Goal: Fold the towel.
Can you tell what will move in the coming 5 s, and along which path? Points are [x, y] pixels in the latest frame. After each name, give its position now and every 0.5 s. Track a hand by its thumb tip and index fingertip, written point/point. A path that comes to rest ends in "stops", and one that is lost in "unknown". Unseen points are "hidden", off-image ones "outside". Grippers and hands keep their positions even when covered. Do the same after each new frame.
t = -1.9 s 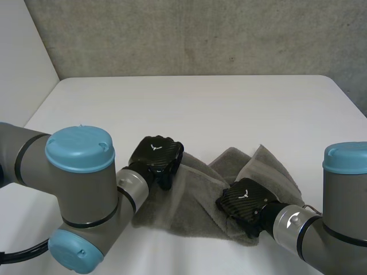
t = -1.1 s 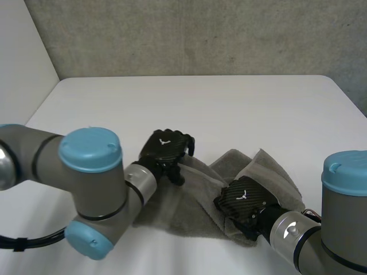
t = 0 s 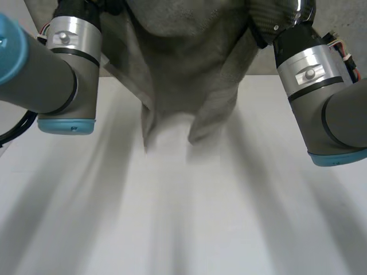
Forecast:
gray towel: [181, 57] [186, 94] [191, 131] [193, 153] [186, 114] [179, 75] [192, 128] [180, 59] [181, 113] [181, 131] [181, 128]
left black robot hand: [118, 10]/[120, 2] [116, 71]/[121, 58] [115, 131]/[122, 114] [107, 165]/[116, 145] [72, 93]/[80, 77] [37, 20]/[43, 9] [91, 92]/[99, 74] [71, 50]/[77, 29] [94, 144]/[106, 123] [93, 171]/[106, 150] [80, 167]/[92, 147]
right black robot hand: [261, 45]/[250, 23] [265, 98]/[252, 73] [270, 151]/[254, 123] [274, 194]/[255, 163] outside outside [292, 92]/[274, 71] [299, 48]/[285, 24] [275, 147]/[259, 127] [275, 171]/[258, 151] [280, 168]/[263, 147]

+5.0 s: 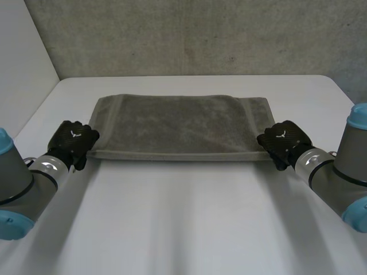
gray towel: [181, 128] [189, 139] [187, 145] [185, 151] [185, 151] [206, 153] [232, 155] [220, 156] [208, 157] [203, 157] [212, 158]
left black robot hand: [80, 167]/[92, 147] [46, 144]/[61, 115] [77, 139]/[89, 103] [99, 140]/[110, 92] [106, 152]/[117, 99] [108, 158]/[119, 103] [111, 159]/[122, 103] [129, 162]/[142, 107] [147, 165]/[161, 111] [156, 174]/[169, 122] [159, 185]/[174, 132]
right black robot hand: [280, 168]/[263, 147] [326, 136]/[302, 112] [293, 129]/[272, 102] [278, 130]/[261, 103] [289, 157]/[275, 135] [322, 165]/[310, 147] [347, 158]/[333, 137] [313, 167]/[296, 140] [278, 177]/[260, 142] [262, 184]/[246, 152] [276, 167]/[260, 146]

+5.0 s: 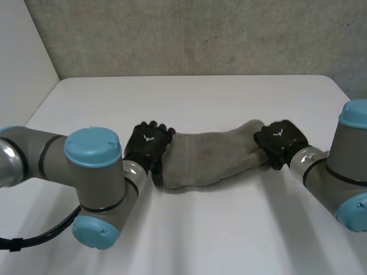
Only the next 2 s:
gray towel: [212, 158] [192, 160] [193, 164] stops
left black robot hand: [159, 185]/[174, 132] [108, 128]/[111, 67] [142, 130]/[149, 67] [175, 183]/[184, 131] [139, 134]/[144, 68]
right black robot hand: [276, 167]/[260, 146] [169, 183]/[148, 164] [211, 164]/[177, 124] [220, 180]/[202, 138] [262, 123]/[255, 67]

